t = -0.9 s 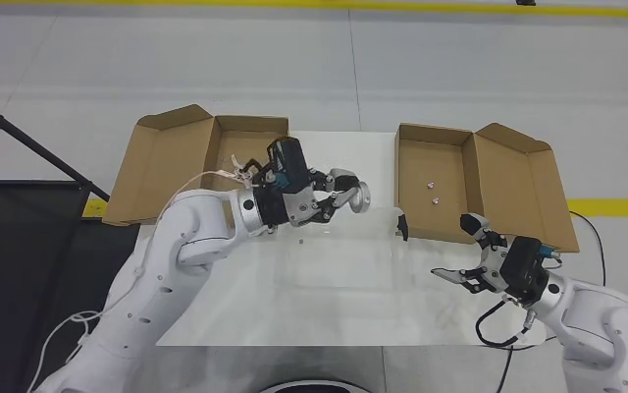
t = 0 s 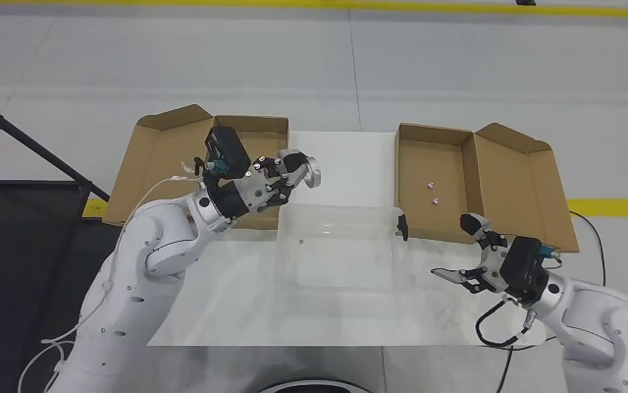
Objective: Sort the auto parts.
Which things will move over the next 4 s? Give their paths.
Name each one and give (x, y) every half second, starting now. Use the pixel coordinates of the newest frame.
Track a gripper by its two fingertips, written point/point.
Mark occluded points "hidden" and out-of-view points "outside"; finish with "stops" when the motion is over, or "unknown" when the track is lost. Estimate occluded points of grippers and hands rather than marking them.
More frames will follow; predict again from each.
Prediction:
silver metal ring: (312, 173) (286, 174) (259, 176) (246, 180) (253, 187) (259, 195) stops
left gripper: (309, 167)/(305, 161) (285, 172)/(281, 166) (262, 176)/(256, 170) (250, 181)/(243, 176) (258, 187)/(248, 182) (265, 193)/(253, 189) (271, 180)/(222, 157) (256, 167)/(204, 146) (243, 166)/(185, 151)
right gripper: (431, 271)/(464, 217) (431, 271)/(464, 217) (431, 271)/(464, 217) (430, 271)/(464, 217) (430, 269)/(464, 217) (429, 268)/(464, 216) (427, 233)/(474, 196) (439, 211)/(488, 184) (446, 204)/(496, 181)

